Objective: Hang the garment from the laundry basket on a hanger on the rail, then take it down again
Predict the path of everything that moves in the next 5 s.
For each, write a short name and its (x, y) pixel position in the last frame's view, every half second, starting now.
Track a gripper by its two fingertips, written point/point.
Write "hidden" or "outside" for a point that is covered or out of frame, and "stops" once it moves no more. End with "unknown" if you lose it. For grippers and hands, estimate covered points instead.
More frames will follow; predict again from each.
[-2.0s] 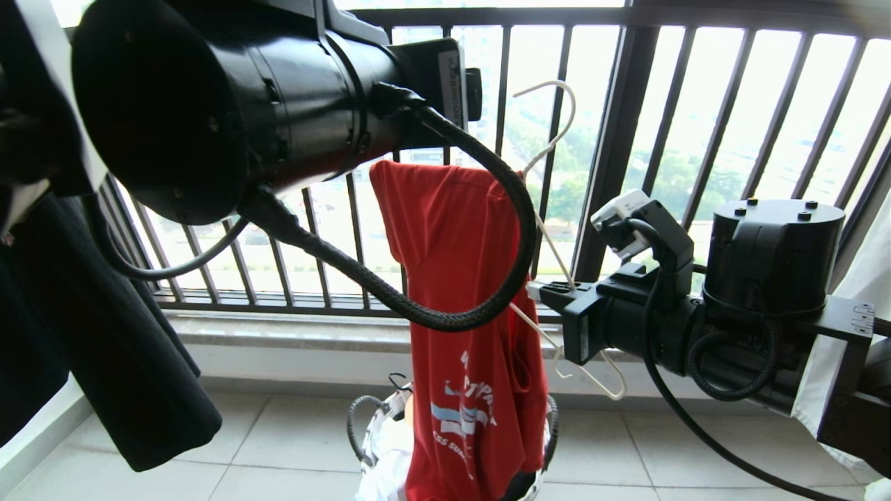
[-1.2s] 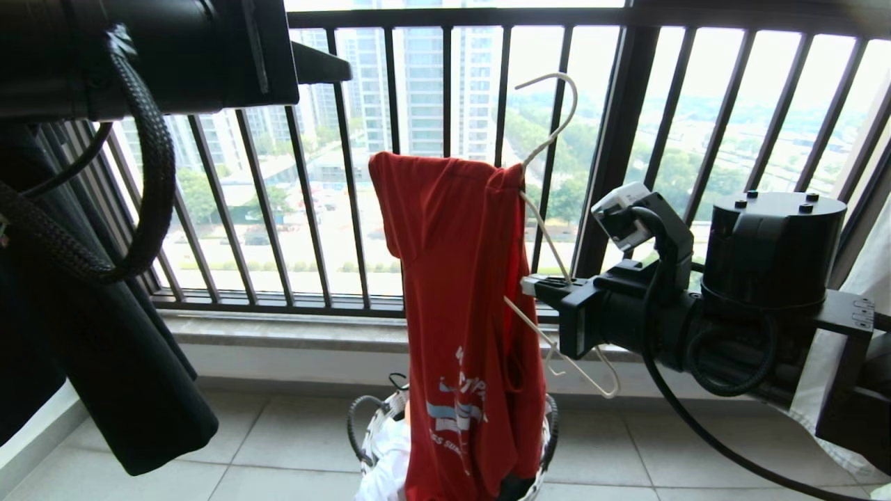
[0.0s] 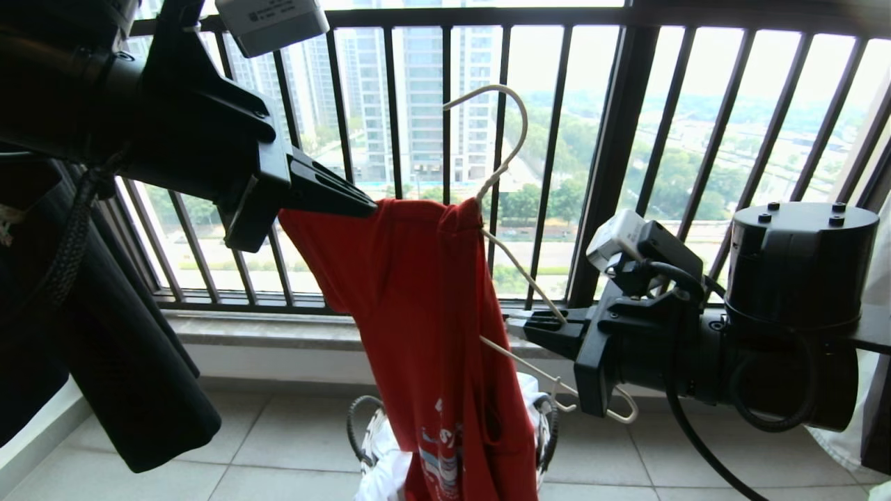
red T-shirt: (429, 354) (410, 356) (391, 359) (377, 370) (377, 373) (381, 372) (380, 371) (382, 370) (382, 369) (378, 369) (374, 369)
white wire hanger: (462, 267) (446, 275) (429, 283) (420, 298) (420, 303) (423, 300) (425, 299) (426, 297) (427, 294) (428, 289) (429, 284)
robot's left gripper: (375, 203)/(376, 205) (340, 197)/(347, 217) (331, 169)/(350, 235) (361, 187)/(384, 261) (380, 228)/(391, 317) (387, 236)/(398, 324) (389, 243)/(400, 327) (391, 249)/(402, 333) (393, 260)/(401, 314) (396, 281)/(397, 287) (398, 276)/(399, 283)
robot's right gripper: (511, 321)/(513, 318) (491, 327)/(493, 324) (490, 340)/(491, 336) (493, 354)/(494, 350) (500, 362)/(501, 357) (505, 358)/(506, 353) (507, 357)/(508, 352) (508, 353)/(509, 349) (507, 351)/(509, 346) (509, 346)/(510, 341) (509, 344)/(513, 331)

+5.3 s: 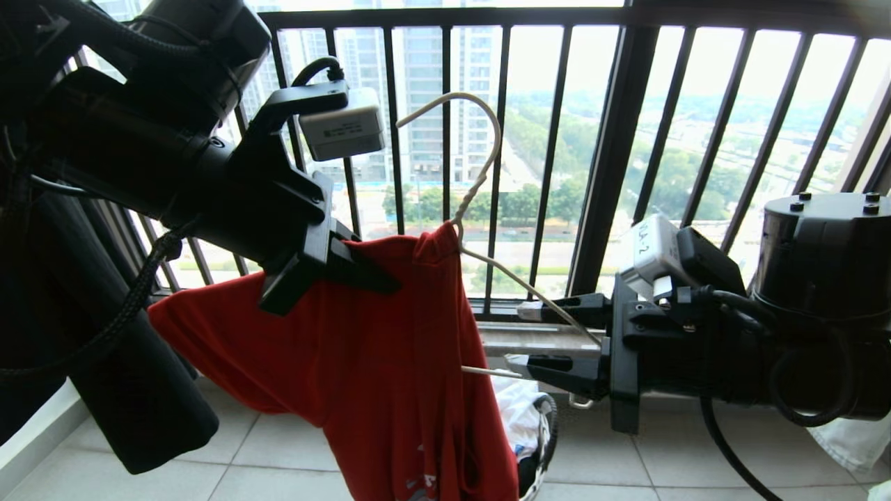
red T-shirt: (372, 369) (372, 359) (377, 350) (384, 341) (362, 329) (357, 331) (368, 330) stops
white wire hanger: (429, 281) (440, 259) (445, 236) (445, 212) (419, 193) (418, 193) (431, 190) (434, 185) stops
robot's left gripper: (399, 274)/(400, 281) (404, 268)/(405, 274) (415, 228)/(418, 232) (419, 221)/(423, 223) (387, 226)/(391, 228) (392, 217)/(396, 219) (404, 207)/(409, 209) stops
robot's right gripper: (508, 356)/(522, 310) (545, 308)/(574, 252) (648, 273)/(674, 239) (656, 312)/(661, 291) (546, 346)/(547, 346) (501, 367)/(511, 367) (480, 377)/(517, 380) (469, 383)/(517, 387) (464, 380)/(516, 387) (473, 366)/(525, 379) (481, 362)/(533, 376)

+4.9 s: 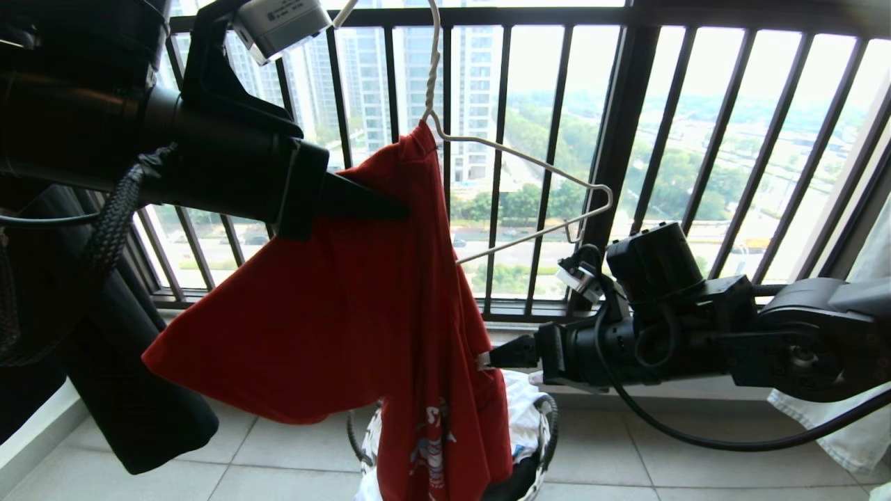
red T-shirt: (366, 324) (368, 325) (369, 326) (370, 326) (372, 327) (371, 327) (369, 326) (374, 323) (378, 321) (383, 319) (389, 320)
robot's right gripper: (480, 362)/(532, 376) (482, 361)/(534, 375) (482, 378)/(535, 388) (469, 397)/(526, 404) (463, 386)/(527, 397) (456, 392)/(521, 402) (452, 397)/(518, 406) (460, 402)/(515, 409) (488, 404)/(490, 404) (493, 395)/(495, 395) (527, 374)/(528, 374)

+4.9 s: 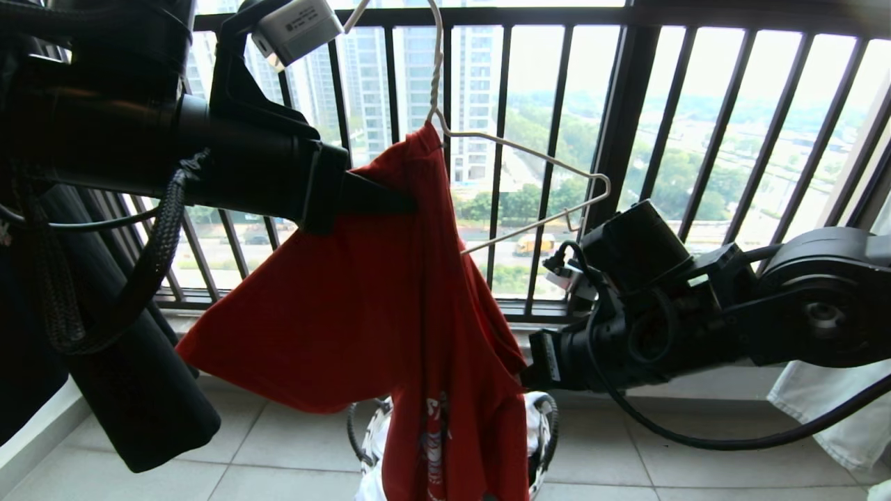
red T-shirt: (387, 320) (393, 321) (373, 317) (377, 318) (375, 316) (372, 311) (367, 306) (366, 306) (366, 306) (368, 306) (373, 306)
white wire hanger: (439, 177) (439, 177) (439, 177) (438, 176) (435, 174) (427, 168) (420, 162) stops
robot's left gripper: (410, 199)/(414, 200) (410, 199)/(414, 201) (410, 199)/(415, 201) (412, 197)/(417, 199) (410, 197)/(415, 199) (402, 192)/(406, 194) (396, 184)/(401, 186) stops
robot's right gripper: (516, 384)/(517, 384) (531, 366)/(539, 366) (487, 391)/(531, 395) (472, 382)/(531, 395) (480, 360)/(543, 385) (483, 344)/(544, 381) (481, 352)/(542, 389) (476, 348)/(536, 384) (470, 357)/(531, 392) (482, 367)/(518, 387) (504, 371)/(505, 371)

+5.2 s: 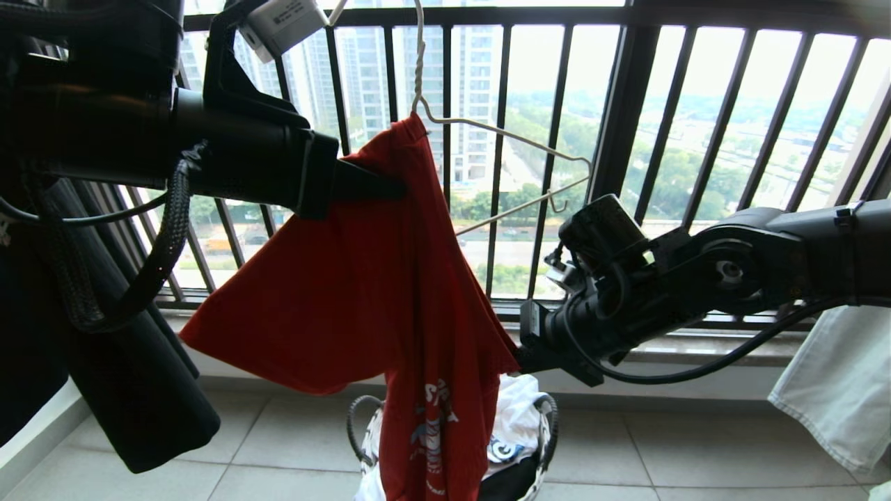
red T-shirt: (376, 306) (385, 309) (394, 312) (394, 315) (397, 315) (417, 333) (444, 356) (465, 369) (480, 373) (496, 377) (527, 356)
white wire hanger: (422, 163) (425, 167) (429, 171) (430, 170) (432, 174) (448, 199) (469, 238) (488, 265) (506, 281) (524, 297) (541, 269)
robot's left gripper: (398, 184)/(402, 185) (401, 194)/(406, 196) (400, 194)/(404, 196) (400, 196)/(405, 197) (403, 199)/(408, 201) (419, 221)/(424, 224) (444, 252)/(448, 255) (459, 279)/(463, 282) (489, 299)/(493, 303) (507, 304)/(512, 308) (528, 271)/(534, 273)
robot's right gripper: (507, 367)/(508, 368) (546, 334)/(547, 334) (571, 306)/(572, 306) (580, 283)/(582, 284) (584, 265)/(585, 265) (604, 255)/(605, 255) (618, 258)/(620, 258) (628, 269)/(629, 269) (623, 254)/(625, 254) (606, 235)/(607, 235) (609, 200)/(611, 200)

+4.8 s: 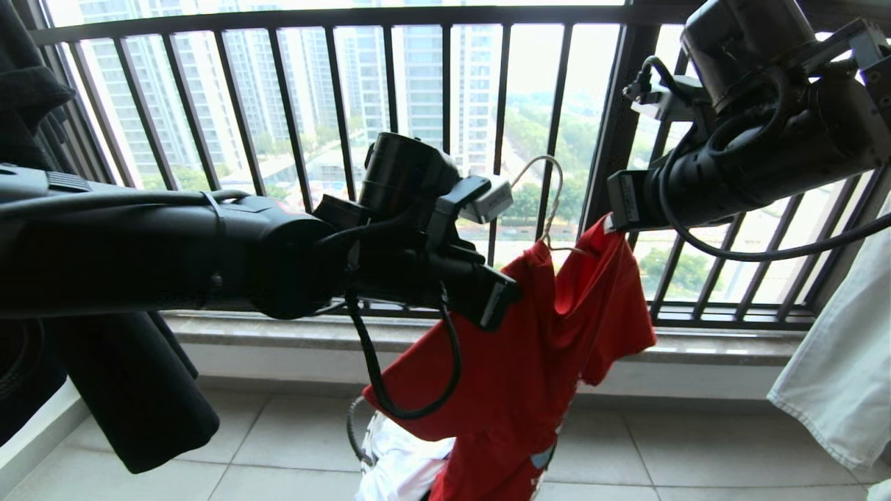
red T-shirt: (515, 369) (544, 337) (542, 328) (543, 312) (543, 306) (541, 293) (529, 276) (543, 292) (545, 308) (540, 327) (533, 348)
white wire hanger: (535, 284) (552, 246) (554, 225) (552, 206) (551, 198) (549, 177) (532, 154) (551, 182) (553, 204) (546, 229) (538, 257)
robot's left gripper: (518, 289)/(523, 292) (540, 259)/(545, 261) (548, 237)/(554, 238) (545, 215)/(552, 217) (544, 213)/(550, 214) (539, 198)/(546, 199) (515, 180)/(521, 181) (524, 215)/(530, 216) (514, 234)/(519, 236) (502, 252)/(505, 254) (495, 281)/(498, 284)
robot's right gripper: (610, 224)/(611, 224) (596, 173)/(598, 173) (567, 183)/(568, 183) (566, 205)/(568, 205) (566, 210)/(569, 210) (546, 203)/(604, 196) (634, 218)/(691, 206) (724, 202)/(726, 201) (741, 193)/(743, 192) (743, 212)/(757, 205) (690, 210)/(734, 167)

